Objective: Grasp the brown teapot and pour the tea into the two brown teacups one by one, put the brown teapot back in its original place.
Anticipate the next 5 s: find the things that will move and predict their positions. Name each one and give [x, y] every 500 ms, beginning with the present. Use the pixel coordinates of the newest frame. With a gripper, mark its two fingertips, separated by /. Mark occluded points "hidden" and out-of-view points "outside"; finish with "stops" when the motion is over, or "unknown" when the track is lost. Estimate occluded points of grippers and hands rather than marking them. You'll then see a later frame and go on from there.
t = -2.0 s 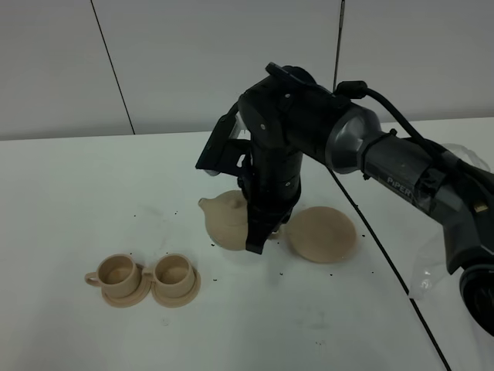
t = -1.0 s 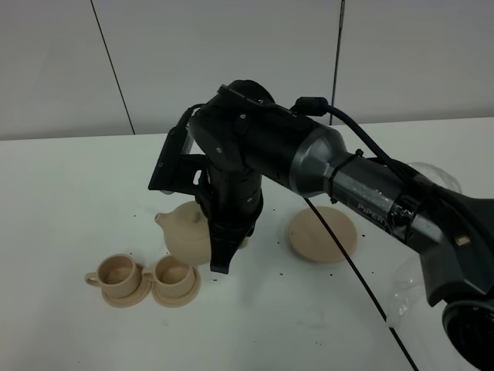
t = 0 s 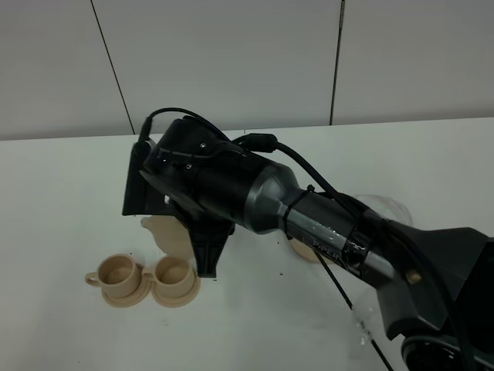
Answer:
brown teapot: [182, 231] [162, 230] [149, 227] [136, 219] [121, 217] [116, 213] [127, 211] [140, 219] [140, 220] [134, 217] [135, 214]
black robot gripper: [219, 235]/[220, 227] [199, 230]/[199, 223] [186, 226]/[184, 218] [172, 215]/[169, 207] [157, 211]/[154, 203] [151, 206]/[148, 199] [162, 201]/[157, 194] [172, 205]/[167, 198] [171, 203]/[165, 197] [165, 198]/[159, 193] [165, 194]/[158, 189]

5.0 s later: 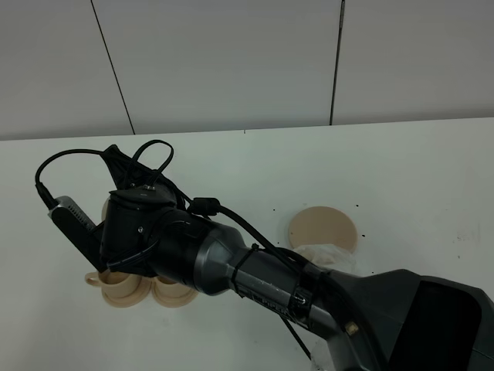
brown teapot: [135, 213] [140, 218] [138, 218] [139, 219] [139, 220] [135, 220] [132, 220] [128, 220] stops
black robot gripper: [164, 194]/[158, 189] [167, 198]/[161, 192] [165, 197]/[159, 192] [165, 197]/[158, 192] [164, 198]/[157, 193] [160, 198]/[153, 194] [156, 198]/[148, 195] [151, 199]/[144, 196] stops

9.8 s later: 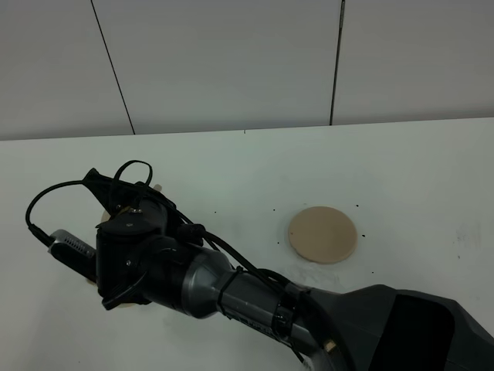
brown teapot: [132, 222] [135, 224] [137, 224] [129, 223] [122, 228] [117, 244] [126, 259] [136, 259] [142, 261] [138, 263] [133, 264]
black robot gripper: [155, 201]/[148, 196] [158, 203]/[151, 199] [161, 203]/[154, 199] [154, 203]/[147, 198] [147, 209]/[140, 204] [145, 225]/[138, 220] [155, 240]/[149, 235] [167, 243]/[162, 237] [177, 252]/[174, 244] [174, 260]/[173, 253] [170, 267]/[171, 260]

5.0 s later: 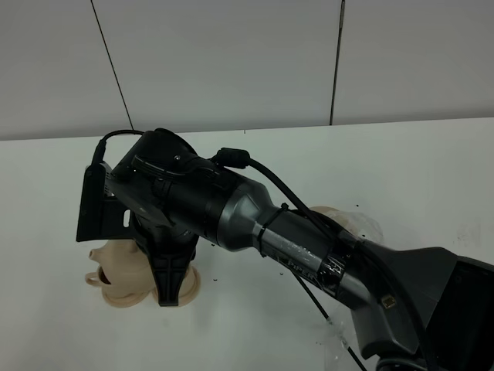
brown teapot: [133, 264] [154, 243] [182, 225] [215, 236] [244, 238] [253, 234] [244, 228] [227, 224] [217, 226] [213, 229] [211, 228]
black robot gripper: [170, 267]/[171, 260] [190, 250]/[192, 243] [219, 236]/[222, 228] [250, 247]/[252, 239] [279, 246]/[280, 238] [289, 236]/[289, 228] [279, 225]/[277, 218] [260, 214]/[256, 207] [248, 215]/[243, 208] [243, 216]/[237, 209] [241, 215]/[235, 209]

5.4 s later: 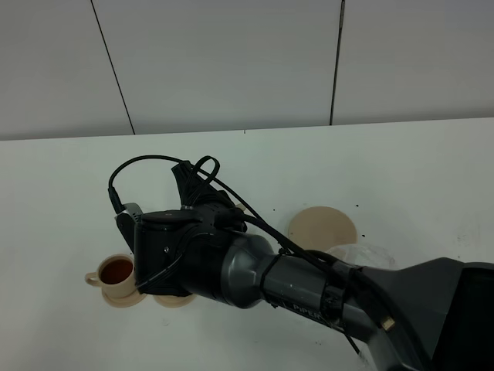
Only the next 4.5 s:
brown teapot: [207, 231] [204, 229] [202, 231] [202, 228] stops
black robot gripper: [235, 217]/[230, 211] [231, 213]/[225, 207] [228, 213]/[222, 207] [227, 209]/[221, 203] [225, 207]/[218, 202] [223, 208]/[216, 203] [220, 207]/[213, 203] [216, 204]/[209, 199] stops

